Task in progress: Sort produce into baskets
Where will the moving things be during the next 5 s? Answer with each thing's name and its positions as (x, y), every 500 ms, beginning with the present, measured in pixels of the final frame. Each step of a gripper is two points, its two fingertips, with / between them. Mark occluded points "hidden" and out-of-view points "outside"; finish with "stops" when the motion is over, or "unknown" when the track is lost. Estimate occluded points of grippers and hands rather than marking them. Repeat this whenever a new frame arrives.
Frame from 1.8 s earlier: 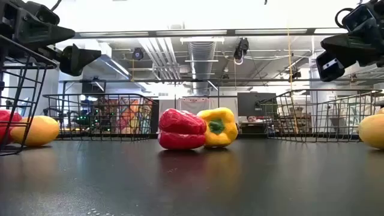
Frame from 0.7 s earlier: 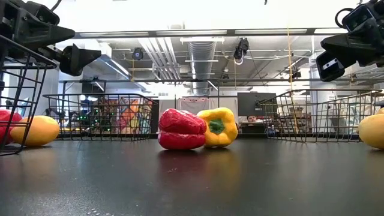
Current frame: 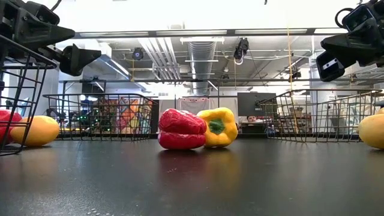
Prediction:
yellow bell pepper: (217, 127) (217, 127) (217, 127) (217, 127) (217, 127) (217, 127) (217, 127) (217, 127) (217, 127) (217, 127) (225, 102)
right gripper: (321, 43)/(316, 60) (321, 43)/(316, 60) (307, 32)/(313, 61) (285, 28)/(306, 61) (244, 37)/(282, 44) (226, 60)/(248, 54) (217, 86)/(225, 78) (214, 104)/(213, 102) (215, 115)/(211, 114) (217, 123)/(214, 121) (225, 100)/(222, 98)

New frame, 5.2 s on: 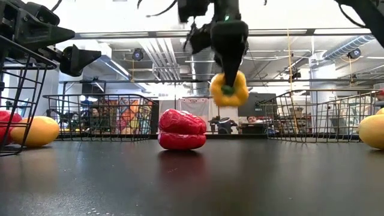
yellow bell pepper: (229, 89) (297, 61) (314, 92) (320, 112) (324, 120) (327, 125) stops
right gripper: (229, 87)/(227, 84) (287, 64)/(311, 55) (299, 91)/(329, 87) (305, 113)/(335, 107) (309, 123)/(339, 116) (309, 114)/(338, 109) (302, 74)/(332, 78) (306, 57)/(325, 64) (326, 76)/(316, 76) (346, 94)/(307, 88) (364, 102)/(327, 96)

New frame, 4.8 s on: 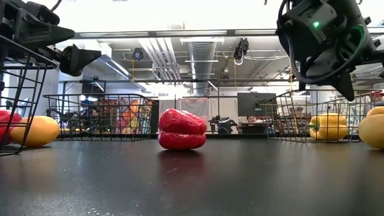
yellow mango: (376, 131) (376, 131) (376, 131) (378, 131) (379, 130) (343, 104) (299, 71) (305, 95) (307, 119) (307, 124) (307, 125)
yellow bell pepper: (379, 121) (379, 121) (379, 121) (380, 121) (373, 115) hidden hidden hidden hidden hidden hidden
right gripper: (352, 101)/(302, 91) (382, 103)/(365, 104) (383, 121)/(367, 115) (383, 131)/(371, 123) (383, 126)/(369, 116) (343, 100)/(341, 91) (293, 69)/(307, 63) (295, 96)/(317, 90) (294, 118)/(319, 113) (273, 100)/(296, 102) (248, 73)/(268, 83)

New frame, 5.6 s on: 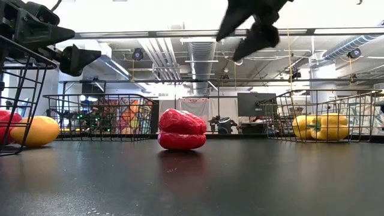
left gripper: (75, 33)/(101, 53) (53, 1)/(97, 23) (48, 0)/(95, 7) (90, 0)/(127, 22) (132, 0)/(178, 8) (197, 77)/(192, 57) (182, 109)/(193, 102) (179, 136)/(192, 129) (180, 141)/(189, 128) outside outside
right gripper: (217, 40)/(234, 61) (200, 44)/(214, 61) (185, 123)/(201, 118) (201, 94)/(224, 95) (251, 92)/(267, 94) (264, 63)/(280, 83) (267, 57)/(285, 83) (269, 54)/(286, 82) (270, 57)/(287, 84) (271, 62)/(285, 84) (271, 68)/(281, 83)

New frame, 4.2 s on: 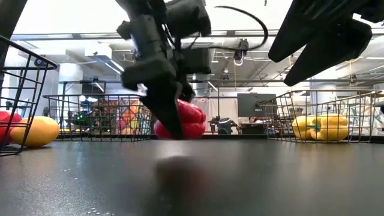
left gripper: (179, 139)/(188, 124) outside outside outside outside outside (49, 54)/(46, 50) (26, 95)/(37, 91) (1, 106)/(14, 105) (0, 97)/(12, 97) (0, 95)/(10, 96)
right gripper: (271, 59)/(287, 85) (271, 64)/(283, 83) (271, 70)/(279, 82) (266, 73)/(276, 83) (264, 73)/(275, 83) (263, 71)/(274, 83) (261, 70)/(273, 83) (261, 74)/(273, 86) stops

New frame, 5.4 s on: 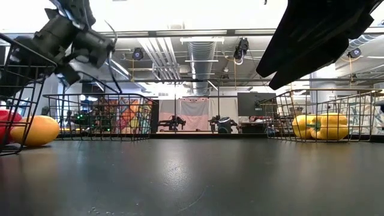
orange-yellow mango: (35, 131) (35, 131) (35, 131) (35, 131) (62, 130) (110, 131) (134, 130) (149, 130) (161, 130) (158, 130) (163, 130)
smooth red bell pepper: (6, 127) (6, 127) (6, 127) (5, 126) (22, 124) (35, 126) stops
left gripper: (0, 101)/(9, 103) (0, 104)/(8, 105) (0, 104)/(8, 105) (0, 102)/(10, 103) (58, 95)/(61, 90) (70, 70)/(74, 65) (46, 85)/(48, 78) (51, 89)/(43, 83) (51, 89)/(37, 83) (60, 92)/(43, 86) (67, 95)/(52, 88)
right gripper: (260, 75)/(272, 89) (260, 75)/(272, 89) (260, 76)/(272, 89) (260, 76)/(272, 89) (260, 77)/(272, 89) (260, 77)/(272, 89) (261, 78)/(274, 91) (261, 79)/(273, 91) (253, 76)/(254, 71) (221, 65)/(224, 62) (208, 60)/(211, 58)

